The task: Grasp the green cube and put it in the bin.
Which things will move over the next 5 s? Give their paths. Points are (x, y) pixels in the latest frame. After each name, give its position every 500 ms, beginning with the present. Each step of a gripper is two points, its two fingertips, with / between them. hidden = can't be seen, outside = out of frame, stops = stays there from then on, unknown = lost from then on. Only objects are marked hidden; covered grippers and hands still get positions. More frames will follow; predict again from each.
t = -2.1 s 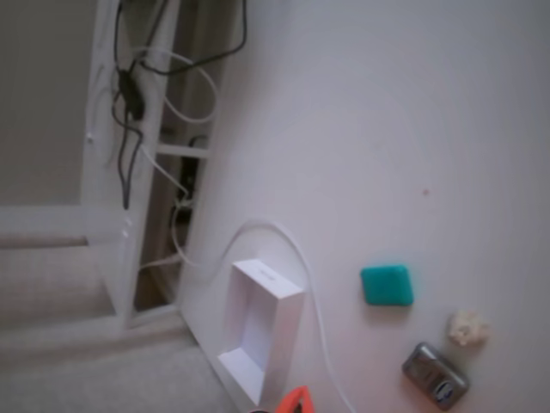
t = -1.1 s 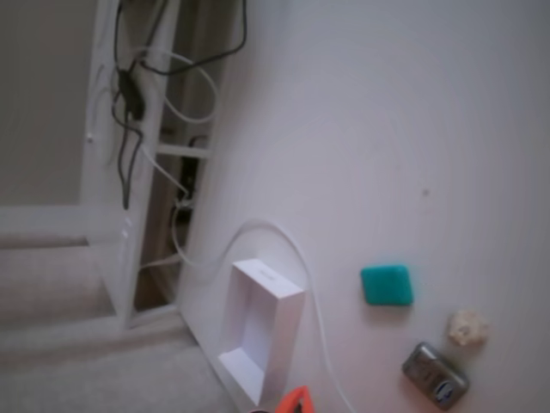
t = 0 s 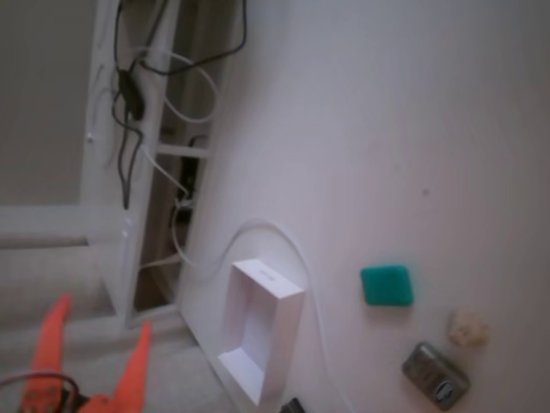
green cube: (387, 286) (387, 286) (387, 286) (387, 286) (387, 286) (387, 280) (388, 283) (358, 221) (342, 174) (339, 166) (339, 166)
orange gripper: (69, 295)/(148, 322) (308, 225)/(334, 301) (378, 233)/(385, 313) (373, 238)/(389, 314) (377, 242)/(395, 315) (381, 246)/(398, 307) (383, 257)/(397, 306) (355, 242)/(364, 262) (272, 226)/(284, 239) (261, 139)/(319, 186) (306, 119)/(362, 174)

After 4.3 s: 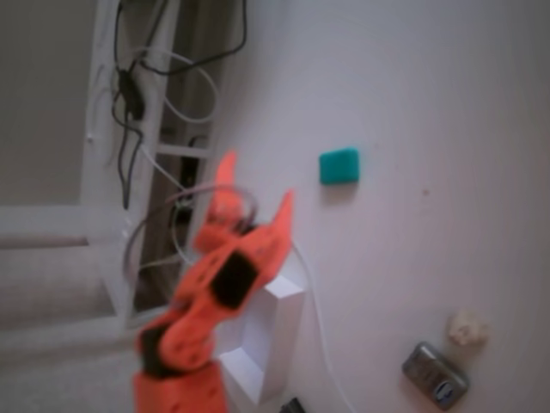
orange gripper: (233, 152)/(290, 191) (304, 119)/(361, 178) (309, 120)/(363, 167) (238, 238)/(301, 258) (167, 356)/(239, 349) (260, 377)/(290, 375) (300, 385)/(305, 385) stops

